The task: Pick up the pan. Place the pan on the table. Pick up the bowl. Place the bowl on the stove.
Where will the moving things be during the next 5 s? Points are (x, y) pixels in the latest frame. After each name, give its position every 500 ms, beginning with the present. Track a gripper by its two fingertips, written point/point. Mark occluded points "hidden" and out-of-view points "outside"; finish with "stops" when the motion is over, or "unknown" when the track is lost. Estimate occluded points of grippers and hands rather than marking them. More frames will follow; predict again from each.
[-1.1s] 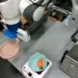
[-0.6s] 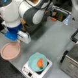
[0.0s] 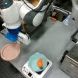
pink pan with white handle: (12, 51) (11, 52) (12, 54) (13, 55) (14, 55) (15, 55) (16, 55) (17, 55) (17, 56) (18, 56) (18, 57)
gripper: (19, 41)/(21, 42) (19, 42)/(20, 44) (19, 45)/(21, 46) (20, 46)/(22, 47) (20, 46)/(22, 47) (21, 46)/(23, 47) (22, 46)/(24, 47) (23, 46)/(25, 47) (23, 46)/(25, 48) (23, 46)/(25, 48) (21, 45)/(27, 49)

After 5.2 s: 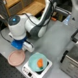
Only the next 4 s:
gripper: (20, 45)/(28, 50) (20, 45)/(28, 50) (20, 44)/(27, 49) (18, 40)/(26, 45) (19, 35)/(27, 41) (25, 28)/(34, 34) (32, 23)/(42, 28) (41, 15)/(52, 20) (45, 12)/(56, 16)

